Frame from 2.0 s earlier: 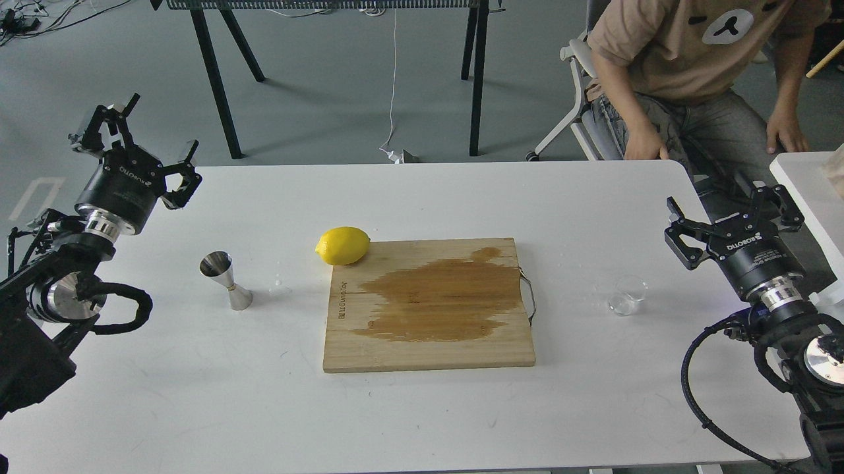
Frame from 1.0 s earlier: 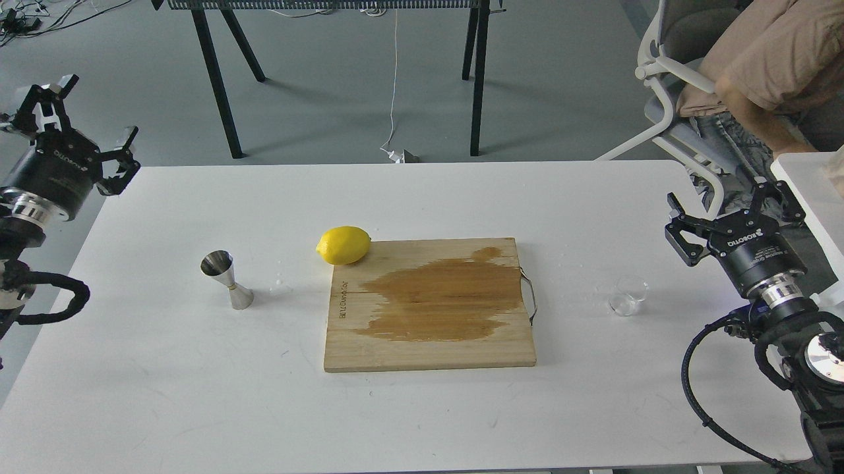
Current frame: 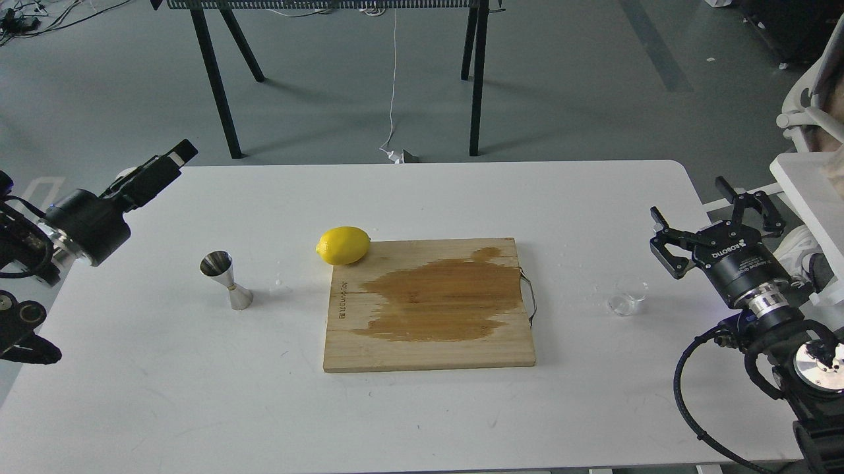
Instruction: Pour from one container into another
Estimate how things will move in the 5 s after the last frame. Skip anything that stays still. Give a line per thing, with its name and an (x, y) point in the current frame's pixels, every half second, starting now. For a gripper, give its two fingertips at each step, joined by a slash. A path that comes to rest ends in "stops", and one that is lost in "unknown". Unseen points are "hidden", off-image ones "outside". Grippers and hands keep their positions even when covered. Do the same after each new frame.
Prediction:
robot's left gripper: (189, 157)/(160, 170) (200, 192)/(166, 198) (207, 243)/(166, 240) (216, 294)/(175, 291) (227, 303)/(186, 302) (233, 298)/(193, 296) (251, 290)/(211, 287) (261, 283)/(220, 281) (261, 273)/(228, 271) (247, 278)/(233, 278) (239, 281)/(235, 281)
robot's right gripper: (718, 181)/(658, 207) (719, 185)/(659, 212) (718, 188)/(658, 214) (719, 193)/(659, 219) (723, 193)/(663, 219) (720, 195)/(661, 220) (721, 195)/(661, 221) (724, 197)/(664, 223) (724, 203)/(665, 228) (723, 204)/(664, 229) (721, 210)/(662, 235)

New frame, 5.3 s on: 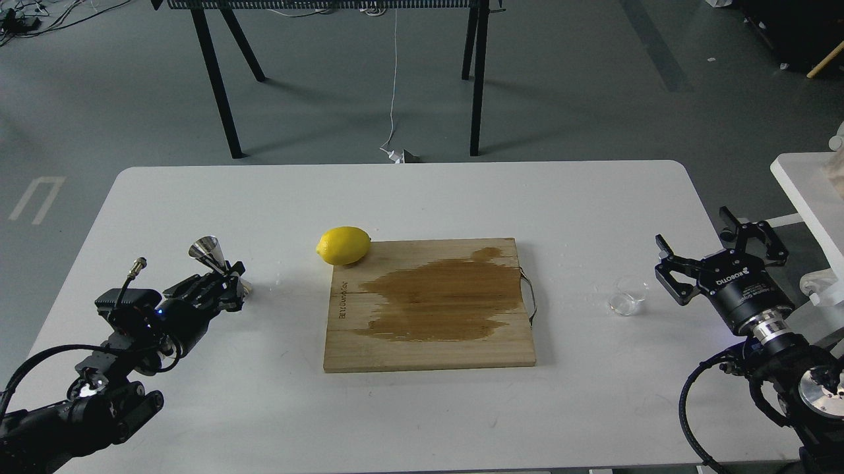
steel jigger: (222, 267) (226, 231) (232, 199) (281, 150) (387, 146) (398, 182) (417, 224) (439, 256) (438, 265) (431, 269) (431, 274)
robot's left gripper: (239, 269)/(236, 269) (241, 220)/(237, 220) (248, 205)/(244, 204) (296, 150)/(292, 150) (410, 145)/(406, 144) (419, 183)/(415, 182) (426, 212)/(422, 210) (461, 271)/(458, 268) (459, 269)/(453, 265) (451, 271)/(440, 265) (453, 273)/(437, 263)
robot's right gripper: (722, 210)/(663, 235) (724, 209)/(665, 234) (723, 209)/(664, 234) (720, 203)/(661, 228) (718, 207)/(659, 232) (717, 209)/(659, 234) (717, 212)/(659, 237) (718, 213)/(660, 238) (706, 218)/(649, 243) stops

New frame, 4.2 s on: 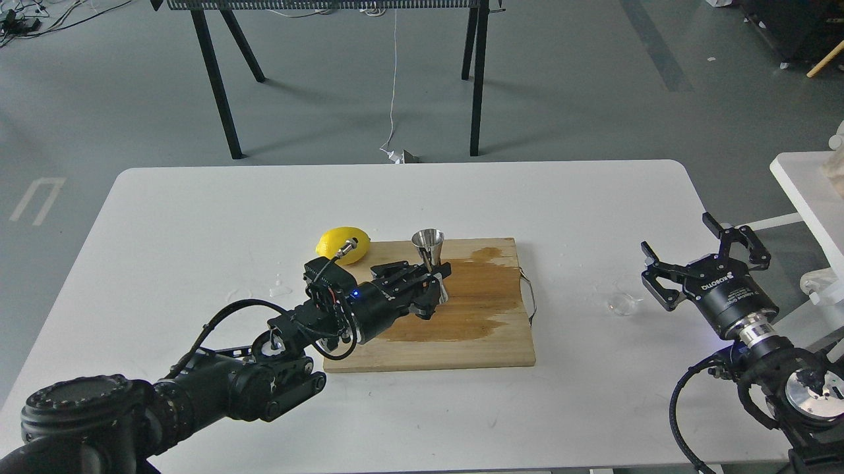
steel jigger: (431, 266) (431, 271) (431, 277) (433, 281) stops
robot's left gripper: (449, 270)/(443, 266) (451, 271)/(439, 264) (456, 277)/(431, 261) (460, 285)/(427, 264) (460, 292)/(427, 272) (461, 303)/(429, 284) (438, 298)/(406, 280) (410, 297)/(380, 280) (336, 210)/(323, 232) (158, 115)/(199, 157) (144, 135)/(189, 174)
robot's right gripper: (705, 216)/(649, 242) (706, 217)/(649, 242) (705, 217)/(649, 242) (705, 216)/(649, 242) (705, 217)/(648, 242) (705, 216)/(648, 242) (705, 216)/(648, 242) (705, 216)/(648, 241) (703, 199)/(646, 225) (732, 204)/(671, 226) (739, 294)/(683, 305)

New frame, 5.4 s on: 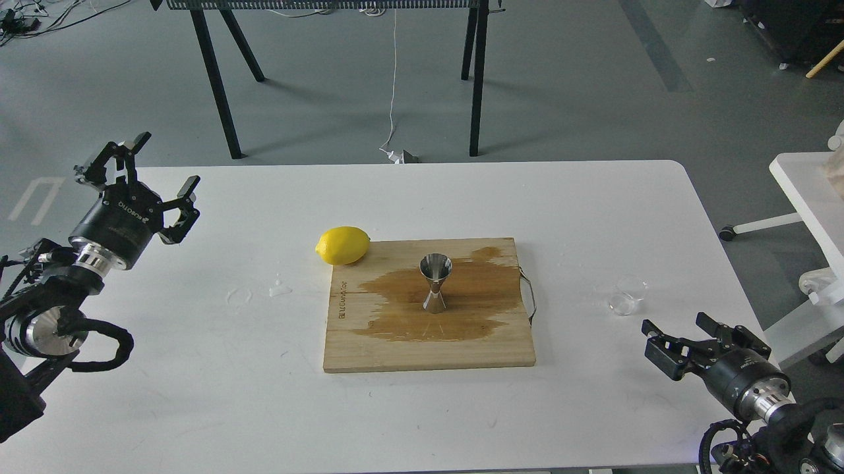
small clear glass cup: (628, 296) (628, 296) (628, 296) (628, 296) (628, 296) (628, 296) (628, 295) (625, 279) (592, 215) (492, 195) (466, 208)
robot's left gripper: (148, 138)/(193, 178) (150, 146)/(195, 185) (151, 148)/(195, 187) (150, 154)/(194, 193) (151, 156)/(194, 195) (149, 160)/(192, 199) (145, 163)/(189, 202) (149, 169)/(192, 207) stops
robot's right gripper: (698, 317)/(648, 323) (672, 314)/(624, 318) (664, 288)/(617, 293) (647, 294)/(602, 300) (639, 298)/(603, 302) (634, 296)/(605, 300) (631, 297)/(610, 301) (630, 280)/(609, 286) (600, 205)/(581, 219) (503, 170)/(495, 193) (468, 181)/(467, 205)

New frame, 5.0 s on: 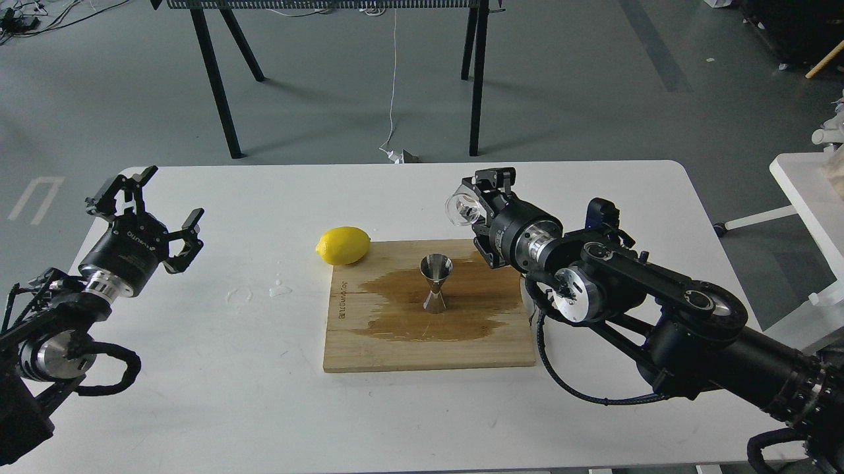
small clear glass cup: (466, 208) (459, 214) (452, 219) (441, 227) (432, 235) (427, 241) (427, 243) (430, 238) (437, 226) (444, 214) (547, 182)
robot's right gripper: (468, 181)/(467, 205) (461, 188)/(465, 210) (451, 192)/(459, 212) (438, 198)/(446, 218) (427, 208)/(437, 227) (418, 214)/(430, 230) (416, 223)/(430, 236) (416, 219)/(431, 232) (411, 226)/(427, 236) (438, 188)/(450, 204) (555, 157)/(540, 178)

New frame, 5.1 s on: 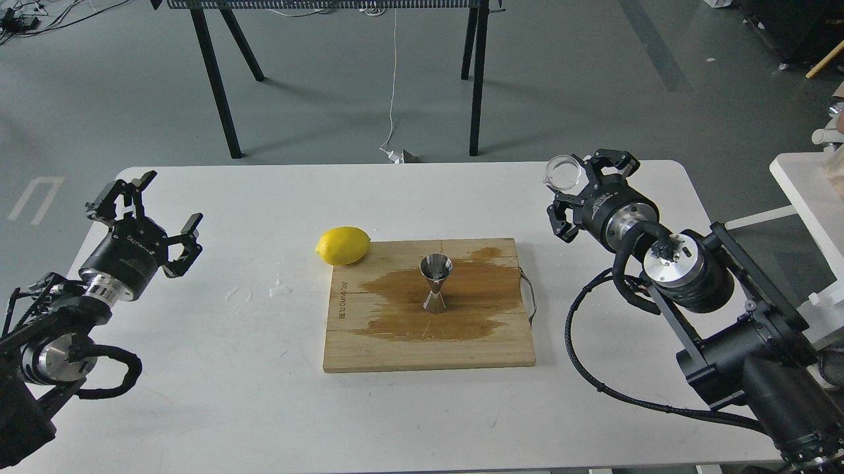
small clear glass cup: (564, 176) (643, 246) (646, 268) (640, 278) (639, 279) stops
robot's right gripper: (578, 161)/(560, 180) (650, 241)/(628, 246) (653, 276)/(632, 279) (650, 280)/(622, 284) (653, 280)/(618, 285) (661, 281)/(614, 287) (657, 281)/(609, 288) (657, 282)/(610, 289) (657, 283)/(610, 289) (653, 286)/(606, 294) (658, 273)/(610, 283)

